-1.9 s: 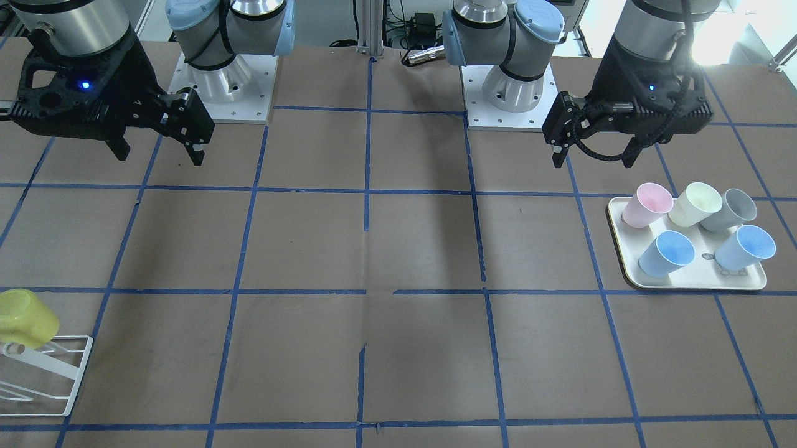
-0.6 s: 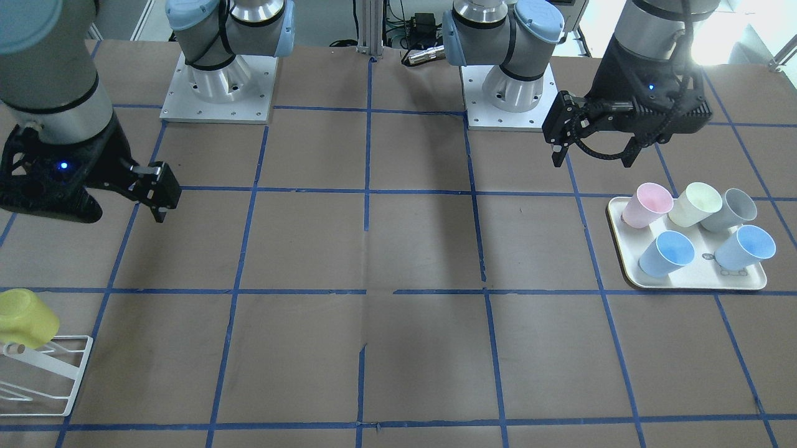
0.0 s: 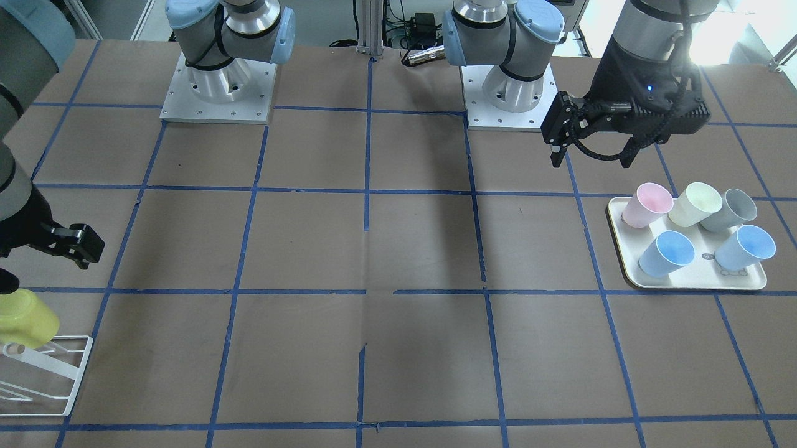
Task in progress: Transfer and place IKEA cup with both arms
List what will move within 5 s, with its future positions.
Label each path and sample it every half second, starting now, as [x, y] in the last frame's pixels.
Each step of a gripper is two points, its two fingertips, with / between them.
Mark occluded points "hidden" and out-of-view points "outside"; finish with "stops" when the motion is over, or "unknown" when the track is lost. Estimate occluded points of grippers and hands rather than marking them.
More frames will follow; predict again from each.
yellow cup: [26, 319] [26, 319] [26, 319] [26, 319] [26, 319] [26, 319] [19, 312] [10, 298] [59, 276] [108, 253] [153, 231]
robot's left gripper: [620, 164]/[557, 164] [618, 164]/[556, 164] [618, 164]/[556, 164] [618, 164]/[556, 164] [617, 164]/[555, 164] [618, 164]/[555, 164] [618, 164]/[556, 164] [618, 164]/[556, 164] [615, 164]/[553, 164] [601, 155]/[549, 150] [577, 147]/[545, 132]
robot's right gripper: [88, 261]/[16, 250] [56, 279]/outside [58, 290]/outside [59, 301]/outside [59, 305]/outside [49, 305]/outside [37, 303]/outside [20, 274]/outside [34, 237]/outside [101, 224]/[58, 233] [168, 205]/[139, 219]

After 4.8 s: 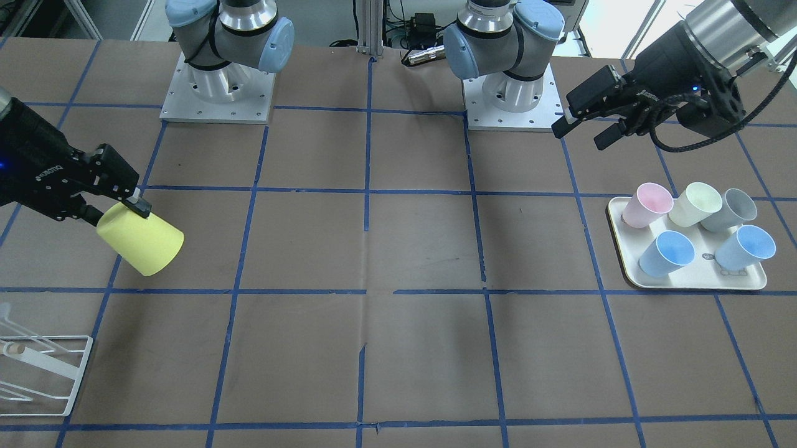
yellow cup: [141, 239] [177, 216] [214, 194] [242, 163] [263, 128] [292, 122] [307, 122] [307, 129] [307, 136] stops
robot's left gripper: [592, 146]/[553, 135] [528, 148]/[517, 119] [464, 133]/[476, 79] [419, 133]/[435, 70] [384, 144]/[393, 87] [359, 158]/[373, 123] [341, 162]/[353, 135] [333, 153]/[342, 124] [332, 155]/[343, 125] [330, 152]/[340, 120] [325, 141]/[333, 120]
robot's right gripper: [149, 213]/[115, 226] [193, 190]/[170, 205] [217, 169]/[207, 178] [231, 138]/[226, 144] [251, 102]/[250, 111] [280, 96]/[276, 104] [298, 104]/[293, 113] [296, 119]/[288, 126] stops

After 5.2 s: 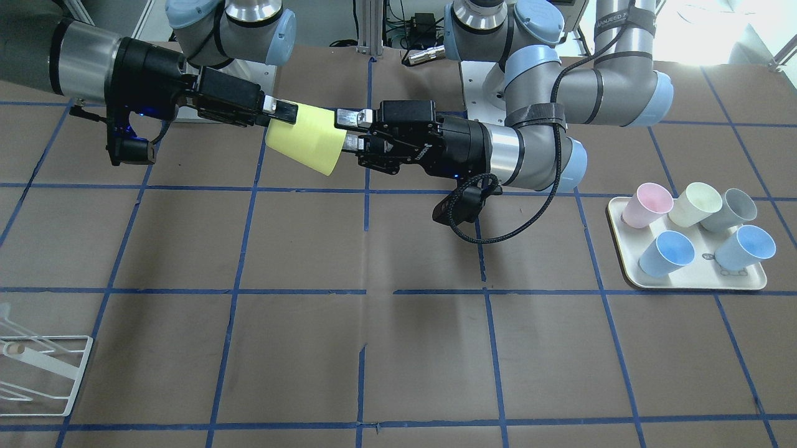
yellow cup: [305, 137] [303, 132] [301, 128] [322, 143] [366, 175] [409, 208] [505, 233] [657, 250] [744, 259] [757, 260] [743, 260]
robot's left gripper: [325, 138]/[332, 118] [324, 134]/[329, 121] [325, 125]/[326, 122] [325, 120]/[326, 119] [329, 135]/[329, 133] [375, 177]/[375, 175] [501, 242]/[500, 242] [654, 249]/[652, 248] [754, 249]/[753, 248] [745, 254]/[743, 254] [734, 253]/[733, 252]
robot's right gripper: [296, 113]/[288, 121] [295, 103]/[287, 112] [294, 99]/[285, 110] [290, 95]/[279, 109] [290, 95]/[278, 109] [280, 111]/[257, 120] [228, 145]/[188, 141] [193, 171]/[143, 157] [191, 187]/[135, 173] [181, 193]/[118, 187] [183, 182]/[116, 178]

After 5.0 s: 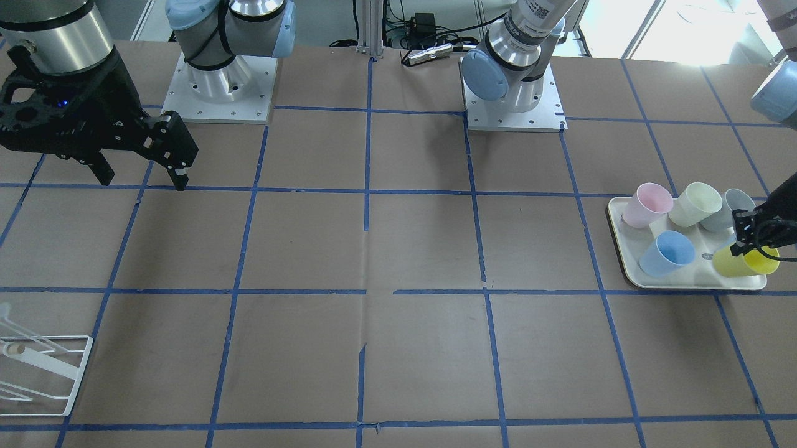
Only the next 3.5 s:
yellow cup: [745, 260] [716, 258] [707, 253] stops
robot's left gripper: [736, 253]/[734, 253] [714, 249]/[711, 248] [728, 252]/[707, 247] [781, 249]/[732, 239] [732, 255]/[679, 249] [638, 225]/[579, 226] [605, 171]/[542, 170] [591, 166]/[527, 163]
robot's right gripper: [182, 184]/[115, 180] [203, 176]/[135, 173] [211, 172]/[145, 169] stops

